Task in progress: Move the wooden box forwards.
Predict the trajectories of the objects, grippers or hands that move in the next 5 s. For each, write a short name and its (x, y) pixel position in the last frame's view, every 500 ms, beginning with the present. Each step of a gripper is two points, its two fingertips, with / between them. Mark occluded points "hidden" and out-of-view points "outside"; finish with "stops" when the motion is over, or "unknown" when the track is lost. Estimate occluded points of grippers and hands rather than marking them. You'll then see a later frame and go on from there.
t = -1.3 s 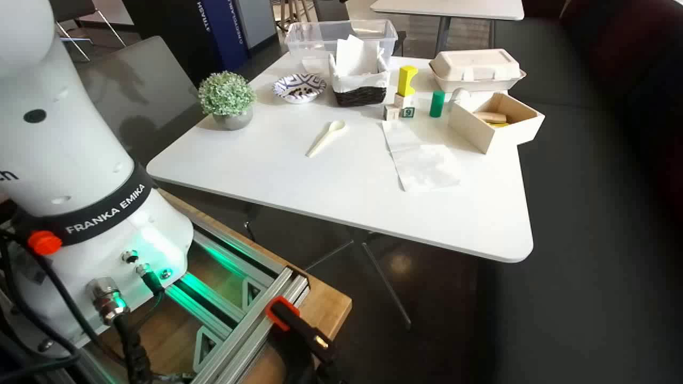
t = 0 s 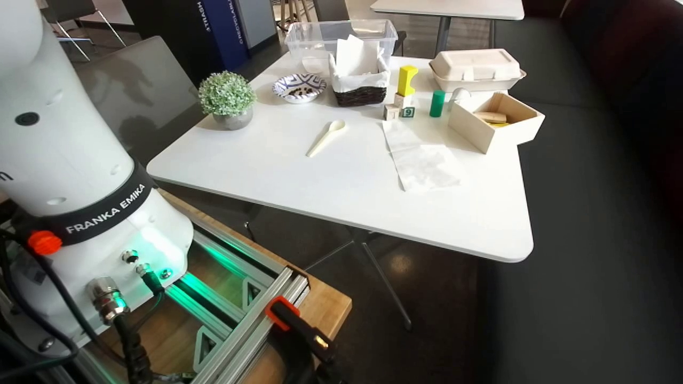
gripper: outside outside (453, 1)/outside (465, 17)/outside (465, 17)/outside (477, 41)/(486, 22) (491, 79)/(507, 62) (496, 93)/(515, 77) (497, 101)/(515, 88) (503, 102)/(509, 97) (500, 98)/(505, 95)

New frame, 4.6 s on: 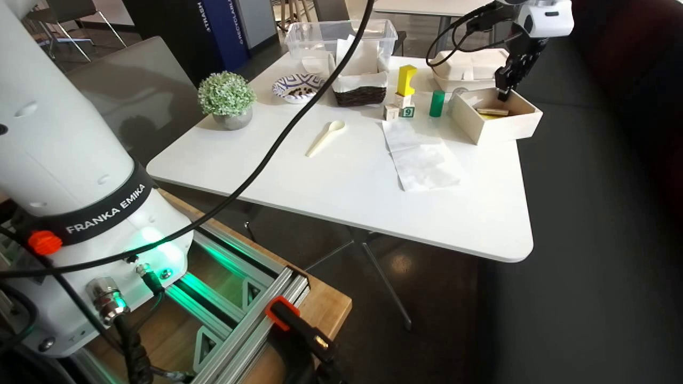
wooden box: (495, 115) (492, 113) (491, 110) (487, 105) (464, 113) (440, 124) (425, 132) (424, 132) (422, 140) stops
gripper: (503, 101)/(508, 97) (500, 98)/(504, 94) (498, 95)/(502, 92) (497, 86)/(500, 83) (478, 92)/(481, 90) (452, 112)/(457, 111) (442, 117)/(447, 115) (440, 119)/(446, 117) (437, 122)/(450, 118) (436, 112)/(457, 102) (422, 82)/(432, 71)

